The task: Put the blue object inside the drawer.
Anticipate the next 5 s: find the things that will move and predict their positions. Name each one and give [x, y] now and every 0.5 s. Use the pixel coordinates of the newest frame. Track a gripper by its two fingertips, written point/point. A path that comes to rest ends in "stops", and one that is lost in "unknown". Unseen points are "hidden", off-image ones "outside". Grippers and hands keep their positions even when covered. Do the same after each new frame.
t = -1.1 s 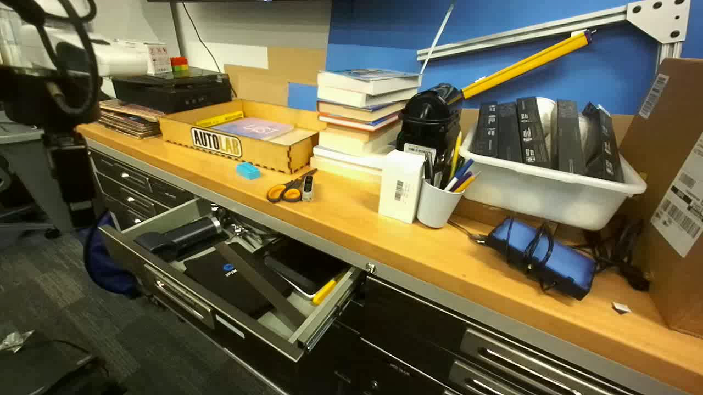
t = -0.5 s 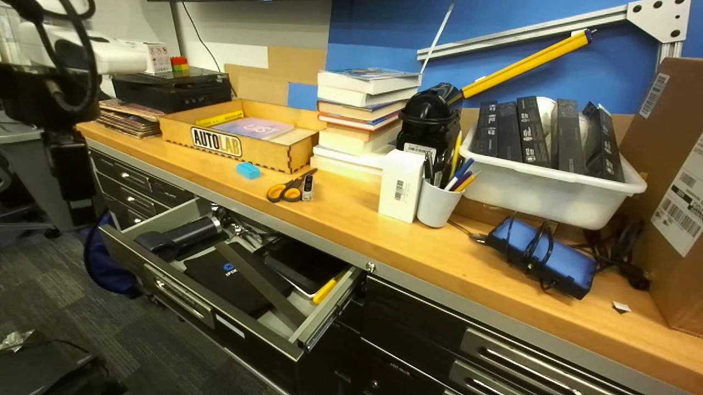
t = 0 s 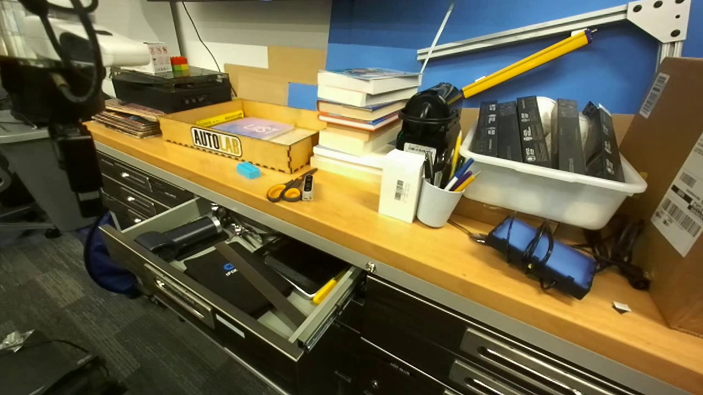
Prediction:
blue toy brick: [248, 171] [248, 171] [248, 171] [248, 171] [248, 171] [241, 173] [225, 176] [215, 209] [228, 249] [235, 266] [235, 266]
gripper: [97, 213]/[86, 188] [184, 147]/[162, 135] [242, 148]/[219, 139] [248, 168]/[228, 160] [258, 169]/[241, 163] [256, 171]/[244, 166] [240, 176]/[227, 170] [218, 212]/[212, 203] [238, 252]/[240, 235] [204, 268]/[210, 242] [137, 311]/[139, 280]

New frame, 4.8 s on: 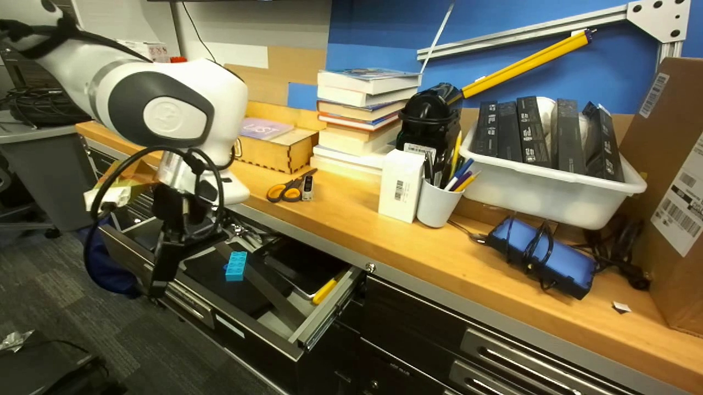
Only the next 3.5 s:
black metal drawer with silver handle: [227, 275] [228, 275] [233, 271] [245, 264] [257, 257] [267, 251] stops
gripper: [156, 296]/[160, 266] [151, 331]/[153, 299] [162, 335]/[165, 303] [200, 304]/[205, 276] [221, 280]/[231, 255] [177, 299]/[182, 277] [174, 274]/[175, 260] [205, 269]/[212, 259]

